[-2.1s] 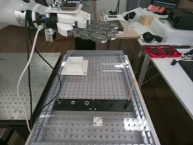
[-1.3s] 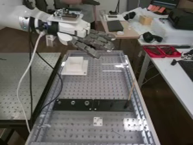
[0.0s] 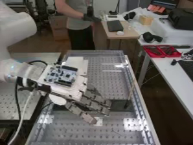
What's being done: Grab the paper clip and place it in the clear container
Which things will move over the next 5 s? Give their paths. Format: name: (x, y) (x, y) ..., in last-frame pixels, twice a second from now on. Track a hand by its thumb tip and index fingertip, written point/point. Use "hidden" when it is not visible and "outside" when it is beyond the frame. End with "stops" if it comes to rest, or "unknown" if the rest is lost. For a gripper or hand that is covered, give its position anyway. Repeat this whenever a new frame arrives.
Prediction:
white and gray robot hand: (99, 95)/(110, 105) (103, 96)/(120, 109) (107, 99)/(127, 113) (110, 103)/(129, 116) (110, 104)/(128, 116) (110, 105)/(126, 115) (110, 106)/(124, 115) (110, 107)/(121, 115) (110, 108)/(118, 115) (109, 109)/(114, 114) (109, 110)/(112, 114)
human hand in black glove on the left: (96, 18)/(101, 20) (100, 20)/(104, 22) (102, 23)/(107, 25) (103, 25)/(108, 27) (103, 25)/(108, 28) (103, 26)/(108, 28) (104, 27)/(108, 29) (104, 27)/(108, 30) (104, 28)/(108, 30) stops

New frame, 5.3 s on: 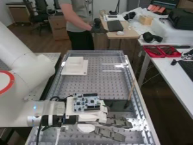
white and gray robot hand: (109, 110)/(112, 114) (108, 109)/(111, 113) (108, 107)/(111, 111) (107, 95)/(110, 98) (105, 66)/(108, 68) (103, 38)/(105, 38) (106, 33)/(108, 33) (113, 44)/(115, 45) (113, 56)/(117, 57) (113, 59)/(121, 64) (111, 46)/(122, 50)
human hand in black glove on the left: (104, 29)/(107, 31) (104, 27)/(107, 29) (104, 24)/(107, 26) (103, 20)/(107, 21) (102, 12)/(105, 14) (100, 5)/(104, 6) (101, 6)/(104, 7) (103, 13)/(106, 14) (103, 16)/(106, 18) (103, 16)/(106, 18) (99, 4)/(103, 6)
bare human hand on the right: outside outside outside outside outside outside outside outside outside (99, 23)/(102, 24) (109, 26)/(114, 26)

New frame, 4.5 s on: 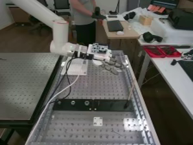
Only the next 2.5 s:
white and gray robot hand: (113, 59)/(121, 64) (111, 46)/(122, 50) (103, 33)/(115, 40) (103, 30)/(118, 36) (103, 28)/(118, 33) (103, 26)/(119, 30)
human hand in black glove on the left: (103, 16)/(106, 18) (99, 4)/(103, 6) (98, 1)/(103, 2) (98, 0)/(103, 1) outside outside
bare human hand on the right: (99, 23)/(102, 24) (109, 26)/(114, 26) (109, 27)/(114, 26) (109, 27)/(114, 26) outside outside

